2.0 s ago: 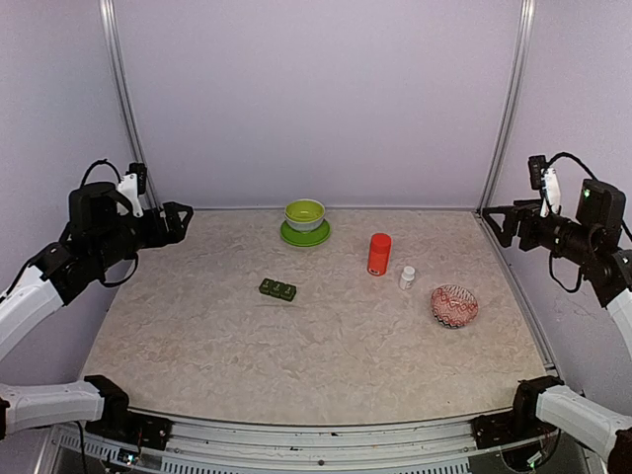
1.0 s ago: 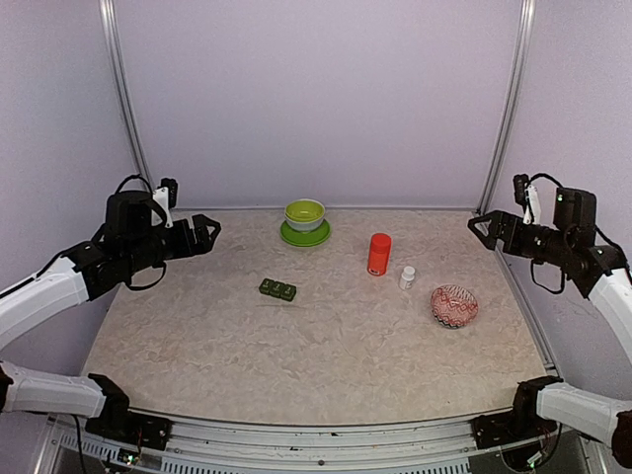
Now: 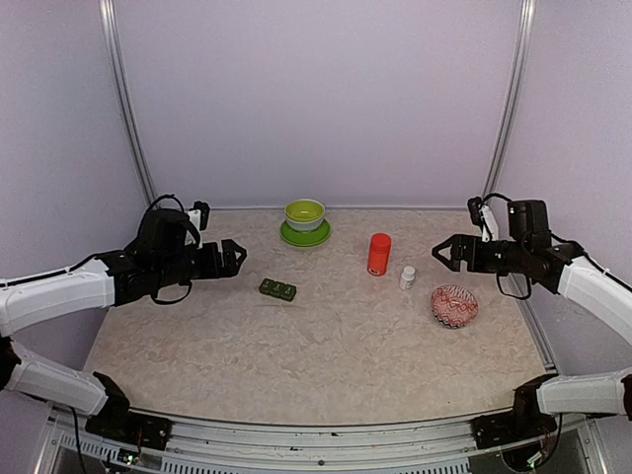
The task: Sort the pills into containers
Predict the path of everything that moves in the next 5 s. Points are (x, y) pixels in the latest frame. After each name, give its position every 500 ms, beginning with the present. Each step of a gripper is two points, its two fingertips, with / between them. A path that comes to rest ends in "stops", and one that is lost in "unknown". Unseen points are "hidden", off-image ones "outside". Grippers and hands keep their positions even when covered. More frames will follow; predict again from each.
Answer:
robot's left gripper: (210, 256)/(245, 253) (219, 269)/(253, 267) (222, 277)/(255, 275) (222, 282)/(254, 278) (221, 287)/(253, 283) (221, 286)/(252, 281) (220, 286)/(251, 281) (220, 287)/(251, 282) (220, 287)/(251, 282) (220, 287)/(251, 282) (226, 287)/(253, 281)
robot's right gripper: (433, 251)/(460, 254) (385, 268)/(415, 258) (344, 278)/(372, 260) (323, 283)/(350, 263) (302, 293)/(326, 270) (283, 300)/(304, 274) (283, 306)/(303, 281) (278, 302)/(292, 283) (285, 304)/(293, 292) stops

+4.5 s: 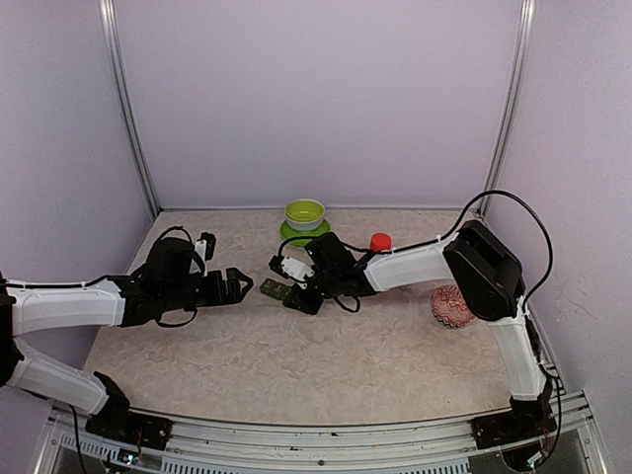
green pill organizer: (278, 291) (281, 294) (283, 297) (284, 299) (287, 297) (290, 297) (292, 298) (294, 302) (296, 297) stops
robot's left gripper: (220, 287)/(251, 282) (225, 287)/(253, 281) (246, 288)/(262, 281) (268, 297)/(275, 291) (274, 296)/(277, 292) (276, 294)/(277, 292) (277, 296)/(278, 294) (280, 297)/(280, 295) (280, 290)/(280, 289) (286, 294)/(286, 292) (286, 292)/(286, 291)
robot's right gripper: (286, 304)/(293, 293) (289, 304)/(295, 290) (294, 319)/(300, 303) (293, 317)/(300, 300) (295, 315)/(303, 298) (296, 318)/(310, 289) (290, 318)/(312, 279) (297, 308)/(315, 289) (302, 312)/(314, 304) (295, 305)/(301, 301) (297, 301)/(300, 300)

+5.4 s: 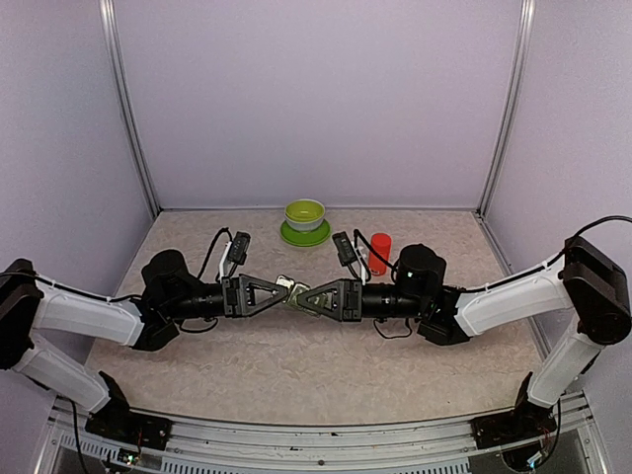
green pill organizer: (301, 297) (303, 303) (304, 310) (303, 322) (301, 329) (300, 330) (299, 332) stops
robot's left gripper: (286, 294)/(286, 291) (261, 277)/(265, 291) (245, 292)/(257, 320) (253, 301)/(262, 339) (272, 300)/(275, 344) (277, 316)/(277, 357) (280, 318)/(281, 352) (281, 323)/(281, 350) stops
robot's right gripper: (298, 300)/(300, 300) (300, 308)/(302, 309) (305, 312)/(306, 315) (304, 324)/(306, 329) (303, 331)/(304, 336) (302, 333)/(302, 339) stops

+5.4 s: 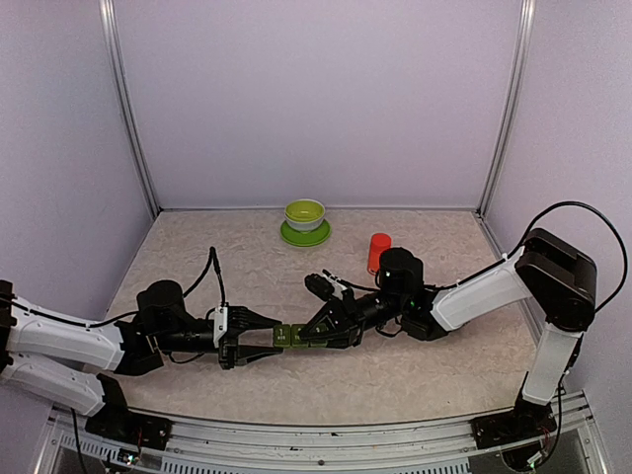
robot's left gripper: (281, 326)/(282, 349) (280, 325)/(281, 348) (279, 317)/(280, 353) (277, 314)/(279, 356) (278, 313)/(281, 359) (277, 315)/(280, 360) (277, 313)/(281, 356) (278, 319)/(282, 352) (279, 323)/(281, 348) stops

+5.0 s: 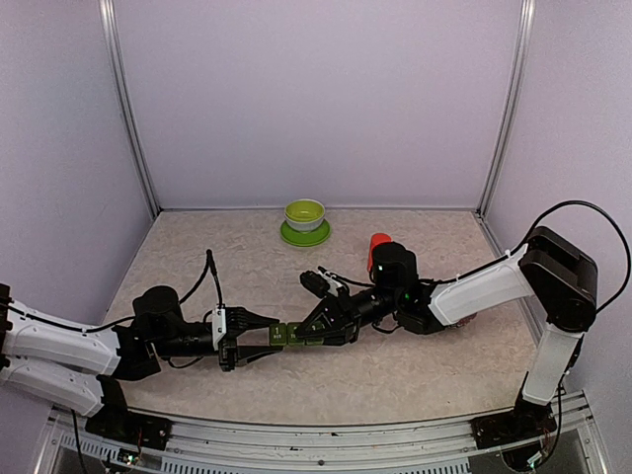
robot's left gripper: (279, 324)/(281, 347) (275, 319)/(278, 345) (273, 308)/(277, 351) (281, 326)/(280, 363) (281, 332)/(280, 357) (282, 326)/(282, 359) (284, 327)/(285, 361) (279, 320)/(283, 353) (278, 320)/(283, 350) (276, 321)/(281, 352) (279, 330)/(282, 355)

